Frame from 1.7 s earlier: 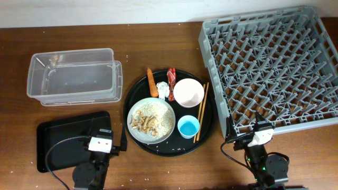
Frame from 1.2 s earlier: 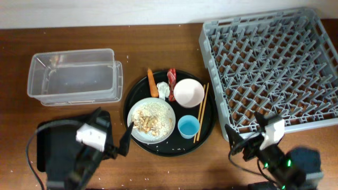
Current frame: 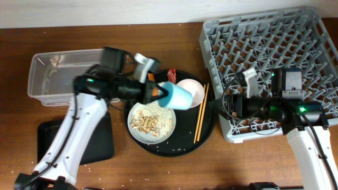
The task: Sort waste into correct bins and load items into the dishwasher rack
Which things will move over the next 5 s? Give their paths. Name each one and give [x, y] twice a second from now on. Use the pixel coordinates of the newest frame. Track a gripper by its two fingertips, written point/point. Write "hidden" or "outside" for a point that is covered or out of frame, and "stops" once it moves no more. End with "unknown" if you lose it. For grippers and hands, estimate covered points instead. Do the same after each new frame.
blue cup: [175, 97] [170, 96] [170, 95] [212, 83] [280, 99] hidden [280, 99] stops
pink bowl: [189, 93] [189, 93] [189, 93] [189, 93] [189, 93] [189, 93] [188, 98] [249, 72] [275, 57] [250, 61] [250, 61]
wooden chopstick: [199, 113] [199, 113] [199, 113] [199, 113] [199, 113] [199, 113] [193, 114] [193, 114] [193, 114] [193, 114] [201, 92]
robot's left gripper: [170, 97]/[170, 97] [167, 93]/[167, 93] [167, 92]/[167, 92] [164, 84]/[163, 91] [159, 84]/[164, 89] [129, 102]/[149, 101] [73, 105]/[107, 101] [73, 106]/[107, 101] [73, 111]/[108, 106] stops
robot's right gripper: [210, 102]/[224, 100] [180, 113]/[179, 95] [173, 111]/[174, 92] [218, 90]/[228, 87] [279, 91]/[292, 104] [204, 91]/[220, 90] [202, 98]/[202, 98] [298, 49]/[298, 49] [272, 53]/[275, 53] [199, 90]/[209, 88] [190, 117]/[191, 117]

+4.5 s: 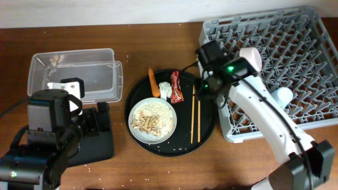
wooden chopstick: [193, 114] [201, 92] [217, 85] [224, 86] stops
wooden chopstick: [199, 113] [199, 113] [199, 113] [205, 107] [215, 96] [225, 85] stops
robot's left gripper: [73, 111]/[108, 107] [73, 111]/[108, 107] [73, 111]/[108, 107] [73, 111]/[108, 107] [73, 111]/[108, 107] [73, 113]/[108, 108] [92, 101]/[123, 99] [126, 90]/[155, 94] [109, 97]/[141, 100] [161, 87]/[184, 93] [150, 75]/[150, 75]
robot's right gripper: [199, 90]/[209, 88] [190, 117]/[191, 117] [223, 76]/[231, 74] [196, 116]/[203, 115] [225, 67]/[225, 67] [187, 87]/[199, 84] [224, 87]/[242, 83] [228, 111]/[258, 104] [247, 160]/[279, 141] [244, 157]/[276, 140] [244, 157]/[276, 140]

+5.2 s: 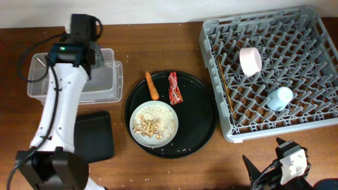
red wrapper: [175, 89] [175, 89] [133, 82] [90, 76] [82, 74] stops
orange carrot: [152, 86] [152, 86] [151, 87] [150, 88] [128, 107] [101, 130] [79, 149] stops
grey plate: [154, 124] [154, 124] [154, 125] [155, 125] [155, 126] [155, 126] [155, 126] [154, 116] [148, 104] [125, 118] [103, 140]
rice and food scraps: [154, 124] [154, 124] [154, 125] [154, 125] [154, 126] [154, 126] [154, 126] [153, 116] [146, 104] [124, 119] [102, 142]
robot's left gripper: [79, 62]/[89, 59] [168, 85]/[183, 88] [153, 71]/[153, 71] [133, 78]/[152, 78] [146, 84]/[150, 83] [84, 143]/[88, 138] [166, 123]/[182, 127] [178, 127]/[181, 129] [174, 109]/[174, 109] [156, 117]/[156, 117] [127, 132]/[127, 132]

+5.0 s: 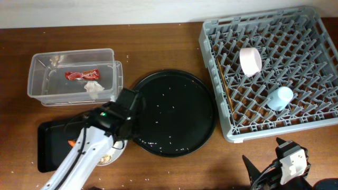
grey plate: [103, 140] [91, 132] [88, 132] [86, 124] [189, 50] [223, 70] [233, 79] stops
rice and food scraps: [102, 142] [91, 137] [89, 140] stops
robot's left gripper: [127, 132]/[127, 132] [115, 123]/[115, 123] [91, 125]/[91, 125] [89, 121]/[89, 121] [191, 61]/[191, 61] [226, 66]/[227, 66] [117, 95]/[147, 98] [81, 114]/[114, 117] [91, 124]/[120, 126] stops
robot's right gripper: [244, 157]/[276, 140] [244, 157]/[276, 140] [244, 157]/[276, 140] [244, 157]/[276, 140] [244, 157]/[276, 140] [244, 157]/[276, 140] [244, 157]/[276, 140] [244, 157]/[276, 140] [244, 157]/[276, 140] [240, 114]/[272, 106] [241, 116]/[271, 112]

